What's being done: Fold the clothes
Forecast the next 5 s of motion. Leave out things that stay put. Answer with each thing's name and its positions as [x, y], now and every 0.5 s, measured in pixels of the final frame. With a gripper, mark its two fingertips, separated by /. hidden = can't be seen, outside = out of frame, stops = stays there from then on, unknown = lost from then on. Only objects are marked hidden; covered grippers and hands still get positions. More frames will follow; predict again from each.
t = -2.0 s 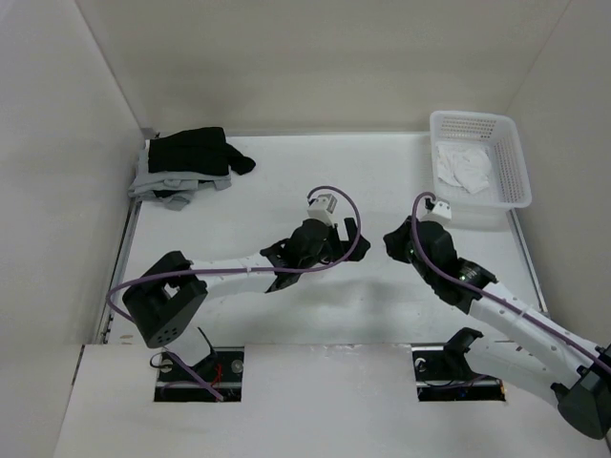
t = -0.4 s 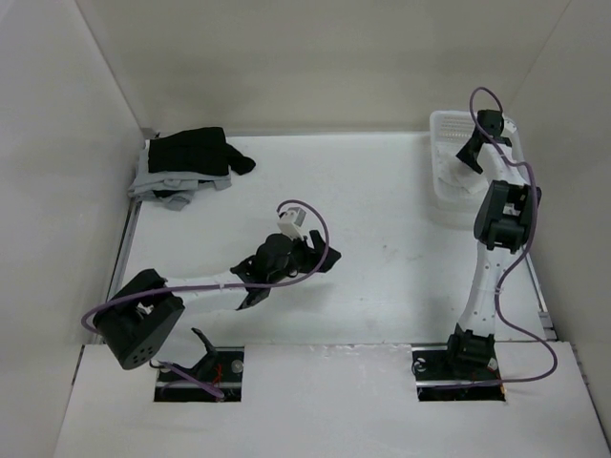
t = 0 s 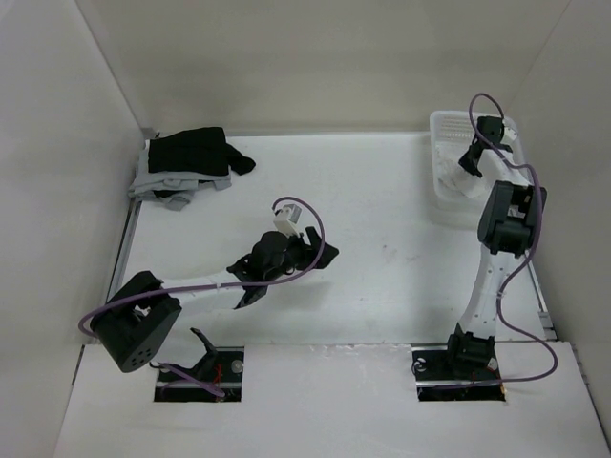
white tank top: [464, 174] [470, 70] [360, 209] [338, 245] [322, 273] [320, 277] [320, 277] [315, 267] [301, 260] [299, 233] [299, 224]
robot's left gripper: [319, 249]/[337, 250] [303, 234]/[320, 231] [246, 222]/[262, 213] [266, 247]/[278, 242] [321, 236]/[332, 238] [316, 240]/[324, 243] [317, 239]/[321, 241] [295, 221]/[297, 221] [247, 245]/[250, 245] [251, 243]/[253, 242] [251, 262]/[253, 261]
robot's right gripper: [470, 169]/[470, 169] [469, 65]/[469, 65] [368, 148]/[368, 148] [343, 235]/[343, 235] [353, 252]/[355, 252] [365, 256]/[368, 257] [365, 256]/[368, 257] [347, 267]/[359, 270] [335, 269]/[335, 269] [338, 167]/[348, 169] [353, 216]/[361, 218]

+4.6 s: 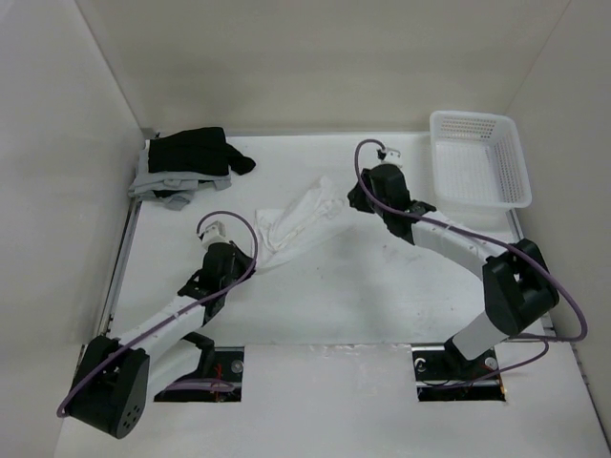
white tank top: [299, 224] [299, 224] [302, 223] [320, 211] [319, 219] [304, 184] [302, 148] [304, 201] [305, 254] [309, 242] [311, 234]
robot's left gripper: [251, 260]/[253, 259] [252, 260]/[255, 258] [254, 258]/[256, 257] [231, 191]/[233, 190] [189, 156]/[191, 154] [222, 162]/[224, 160] [205, 116]/[206, 114] [229, 240]/[231, 238] [232, 279]/[234, 278] [240, 224]/[242, 222] [246, 191]/[249, 188]
robot's right gripper: [350, 194]/[355, 195] [353, 221]/[362, 224] [354, 224]/[354, 224] [391, 177]/[391, 177] [416, 167]/[416, 167] [371, 141]/[371, 141] [389, 96]/[389, 96] [369, 249]/[369, 249] [368, 316]/[368, 316] [372, 232]/[372, 232] [370, 203]/[370, 203]

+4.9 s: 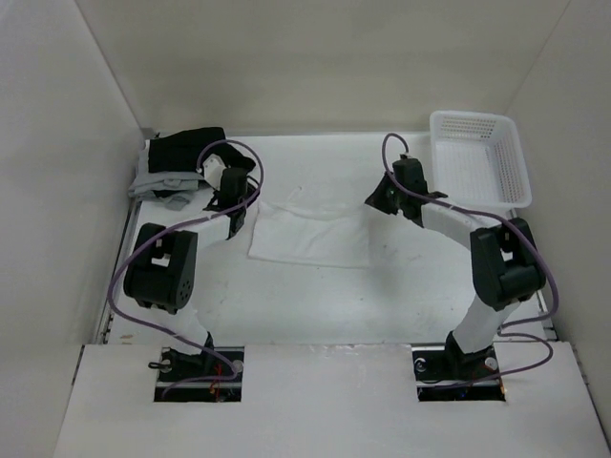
white tank top: [311, 234] [311, 234] [311, 234] [311, 234] [311, 234] [300, 250] [304, 280] [308, 271] [311, 254] [317, 253] [319, 254]
robot's left gripper: [246, 191]/[251, 186] [236, 247]/[248, 237] [244, 259]/[253, 252] [247, 256]/[251, 253] [248, 255]/[250, 253] [231, 225]/[233, 224] [224, 242]/[227, 240] [247, 224]/[249, 222] [245, 231]/[247, 229] [239, 259]/[242, 256] [290, 243]/[297, 240]
robot's right gripper: [367, 202]/[368, 202] [367, 246]/[367, 246] [365, 265]/[373, 268] [367, 264]/[371, 265] [366, 263]/[366, 263] [377, 255]/[377, 255] [383, 272]/[383, 272] [375, 229]/[375, 229] [380, 242]/[380, 242] [375, 268]/[376, 269] [374, 255]/[386, 261]

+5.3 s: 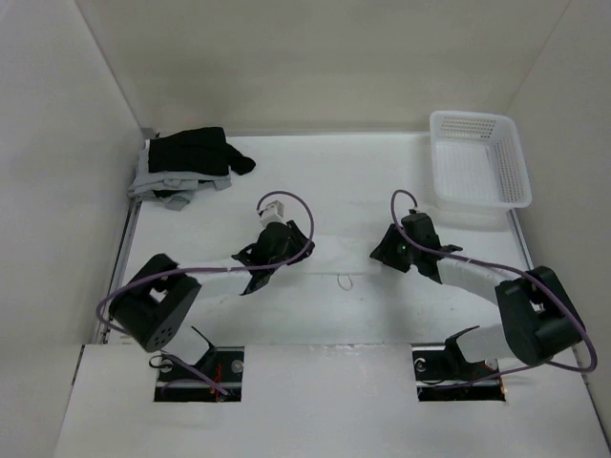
white tank top: [322, 254] [327, 258] [329, 260] [322, 259] [314, 257] [313, 257] [313, 257] [313, 257] [319, 257] [336, 258] [338, 256]
robot's left gripper: [304, 246]/[312, 243] [303, 252]/[310, 250] [299, 248]/[306, 245] [268, 241]/[274, 237] [257, 242]/[263, 237] [287, 256]/[300, 253] [299, 281]/[319, 281] [257, 268]/[278, 256] [290, 252]/[304, 245] [318, 249]/[320, 248] [293, 246]/[309, 240]
robot's right gripper: [372, 255]/[383, 260] [366, 258]/[366, 258] [383, 252]/[383, 252] [316, 239]/[316, 239] [284, 252]/[296, 253] [339, 265]/[348, 266] [361, 270]/[376, 272] [362, 271]/[377, 273] [359, 273]/[374, 275] [358, 269]/[373, 271] [360, 267]/[376, 269]

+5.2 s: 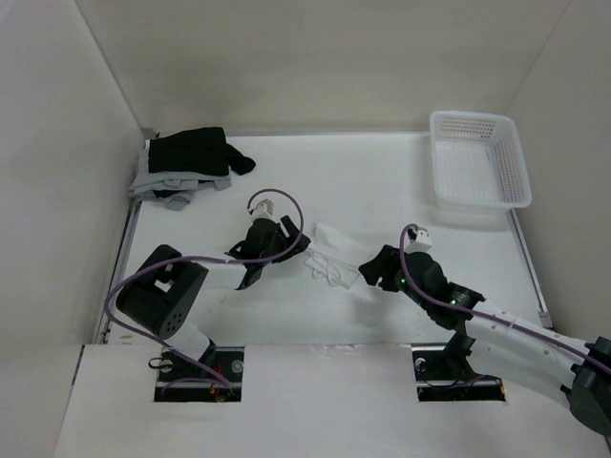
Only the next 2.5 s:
white tank top: [336, 255] [337, 253] [329, 236] [281, 182] [202, 150] [202, 150]
robot's left gripper: [292, 247]/[309, 241] [315, 252]/[329, 249] [320, 241]/[322, 241] [271, 163]/[273, 162] [164, 181]/[177, 153] [287, 186]/[317, 173]
robot's right gripper: [360, 267]/[376, 269] [358, 265]/[373, 268] [356, 263]/[370, 266] [351, 262]/[366, 264] [348, 262]/[362, 263] [347, 262]/[371, 265]

